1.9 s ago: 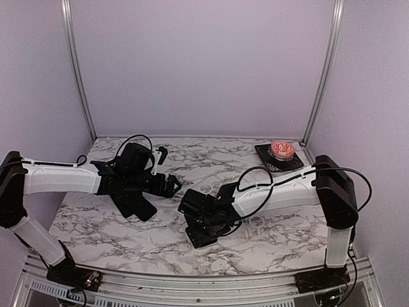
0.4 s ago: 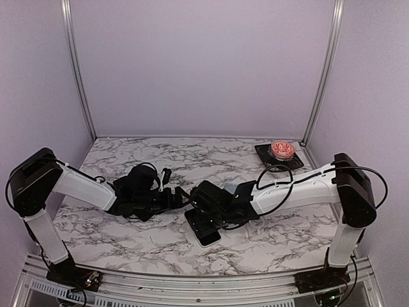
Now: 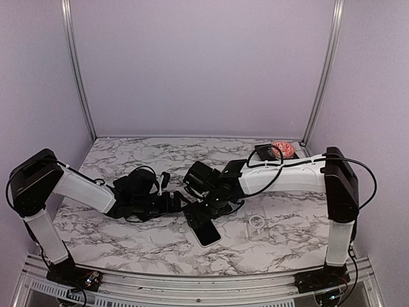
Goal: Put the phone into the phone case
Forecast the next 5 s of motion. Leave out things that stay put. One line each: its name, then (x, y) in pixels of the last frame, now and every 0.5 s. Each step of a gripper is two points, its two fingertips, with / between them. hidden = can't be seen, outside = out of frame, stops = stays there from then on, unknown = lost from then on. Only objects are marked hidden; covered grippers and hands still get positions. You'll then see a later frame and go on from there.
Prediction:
phone in white case: (202, 228) (202, 228) (202, 228) (203, 228) (203, 228) (207, 226) (206, 218) (203, 213) (202, 217) (200, 225) (199, 228)
robot's left gripper: (173, 209)/(191, 204) (172, 210)/(189, 206) (172, 210)/(189, 207) (171, 210)/(189, 207) (171, 210)/(189, 207) (174, 205)/(190, 200) (185, 199)/(195, 194) (193, 197)/(198, 194) (195, 199)/(197, 198) (196, 213)/(197, 215) (197, 216)/(197, 218)
robot's right gripper: (190, 225)/(213, 214) (194, 237)/(216, 224) (193, 236)/(215, 224) (195, 234)/(211, 226) (194, 234)/(211, 224) (198, 231)/(216, 222) (198, 223)/(216, 214) (193, 218)/(211, 208) (194, 221)/(213, 210) (219, 221)/(230, 200) (206, 219)/(206, 208)

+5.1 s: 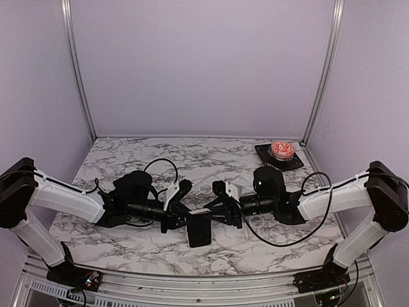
phone in white case: (199, 228) (197, 228) (197, 229) (197, 229) (196, 219) (197, 211) (198, 206) (205, 193) (250, 183) (277, 185) (279, 194)
robot's left gripper: (197, 217)/(197, 219) (193, 214)/(196, 225) (192, 223)/(192, 224) (191, 224)/(192, 227) (185, 199)/(186, 216) (188, 203)/(189, 206) (189, 199)/(191, 212) (192, 200)/(195, 213) (178, 185)/(192, 203) (174, 184)/(190, 203) (172, 181)/(187, 201)
robot's right gripper: (204, 216)/(204, 209) (202, 214)/(202, 212) (206, 229)/(206, 215) (204, 233)/(204, 231) (206, 223)/(205, 220) (202, 216)/(202, 213) (206, 210)/(206, 207) (210, 206)/(210, 203) (255, 173)/(257, 173) (285, 189)/(287, 189) (285, 191)/(288, 192)

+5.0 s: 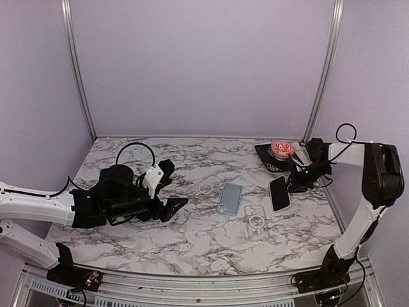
black phone: (139, 205) (139, 205) (139, 205) (140, 205) (143, 205) (145, 205) (146, 203) (147, 201) (153, 197) (164, 181) (166, 183)
robot's left gripper: (171, 181)/(187, 201) (169, 181)/(186, 201) (150, 170)/(176, 182) (117, 196)/(139, 189) (127, 205)/(137, 198) (132, 208)/(141, 201) (137, 207)/(147, 200) (144, 209)/(148, 207) (154, 207)/(155, 207) (160, 188)/(161, 188) (159, 190)/(160, 190)
robot's right gripper: (285, 191)/(288, 192) (288, 196)/(292, 197) (284, 173)/(293, 171) (206, 190)/(226, 174) (160, 203)/(175, 187) (160, 202)/(168, 198) (152, 206)/(156, 204) (148, 205)/(151, 203) (161, 197)/(168, 193) (223, 172)/(237, 167) (245, 205)/(262, 196)

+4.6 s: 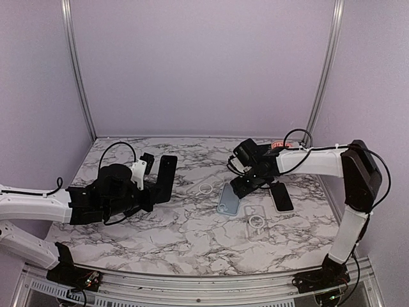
black phone: (166, 180) (166, 184) (166, 187) (166, 187) (167, 186) (166, 185) (165, 183) (164, 184) (162, 184) (157, 182) (151, 181)
light blue phone case: (230, 199) (230, 199) (230, 199) (228, 199) (228, 198) (228, 198) (228, 198) (227, 198) (226, 199) (217, 211) (202, 237)
clear case with white ring: (256, 223) (256, 223) (256, 223) (249, 224) stops
robot's left gripper: (161, 187)/(162, 187) (159, 191)/(160, 192) (160, 195)/(162, 195) (161, 195)/(162, 195) (162, 193)/(163, 194) (161, 193)/(163, 194) (159, 191)/(161, 191) (159, 192)/(160, 192) (158, 192)/(159, 193) (152, 191)/(154, 191) (146, 189)/(147, 189)
robot's right gripper: (236, 192)/(250, 184) (246, 214)/(268, 203) (244, 231)/(267, 223) (239, 230)/(259, 223) (238, 226)/(255, 219) (226, 190)/(235, 177) (239, 180)/(246, 173) (235, 187)/(242, 180) (232, 187)/(232, 186) (238, 190)/(238, 190) (220, 242)/(225, 240)

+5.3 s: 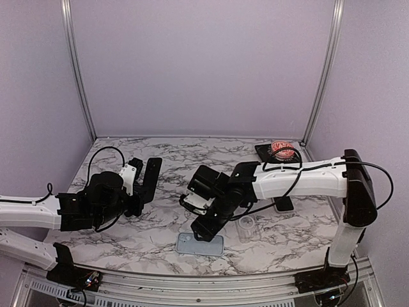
black phone: (150, 181) (150, 181) (151, 181) (153, 181) (162, 182) (178, 184) (185, 188) (198, 154) (207, 129) (204, 132) (200, 136)
light blue phone case: (200, 244) (200, 244) (214, 233) (216, 224) (208, 226) (205, 229) stops
robot's left gripper: (146, 188)/(147, 189) (145, 188)/(146, 189) (146, 188)/(147, 189) (148, 188)/(149, 189) (157, 192)/(158, 192) (171, 193)/(172, 195) (178, 197)/(178, 199) (157, 151)/(185, 169) (192, 160)/(208, 184) (199, 155)/(210, 177) (186, 138)/(201, 156)
robot's right gripper: (197, 239)/(209, 226) (196, 238)/(199, 230) (216, 223)/(216, 223) (224, 215)/(224, 215) (205, 214)/(227, 206) (191, 184)/(193, 166) (189, 182)/(189, 181) (207, 140)/(208, 140) (211, 121)/(212, 122) (211, 124)/(212, 125) (204, 130)/(205, 131)

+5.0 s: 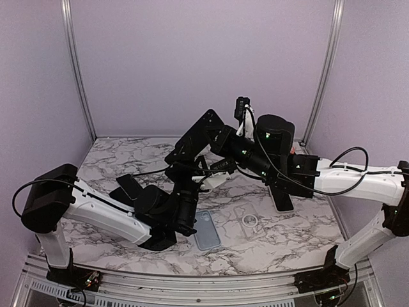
black phone: (199, 136) (197, 129) (198, 128) (199, 129) (154, 100) (160, 109) (185, 132) (210, 155) (223, 192) (228, 216) (224, 216)
robot's left gripper: (187, 138)/(200, 156) (192, 143)/(194, 146) (187, 137)/(194, 147) (188, 137)/(190, 139) (155, 123)/(157, 124) (172, 127)/(173, 127) (182, 141)/(183, 142) (166, 160)/(182, 169) (163, 217)/(171, 224) (174, 221)/(179, 226) (175, 213)/(181, 218)
robot's right gripper: (204, 130)/(205, 130) (204, 123)/(205, 124) (205, 122)/(206, 123) (205, 119)/(208, 122) (205, 108)/(224, 108) (205, 125)/(213, 106) (200, 132)/(199, 129) (211, 146)/(212, 146) (233, 217)/(234, 216) (228, 221)/(229, 221) (226, 219)/(227, 219)

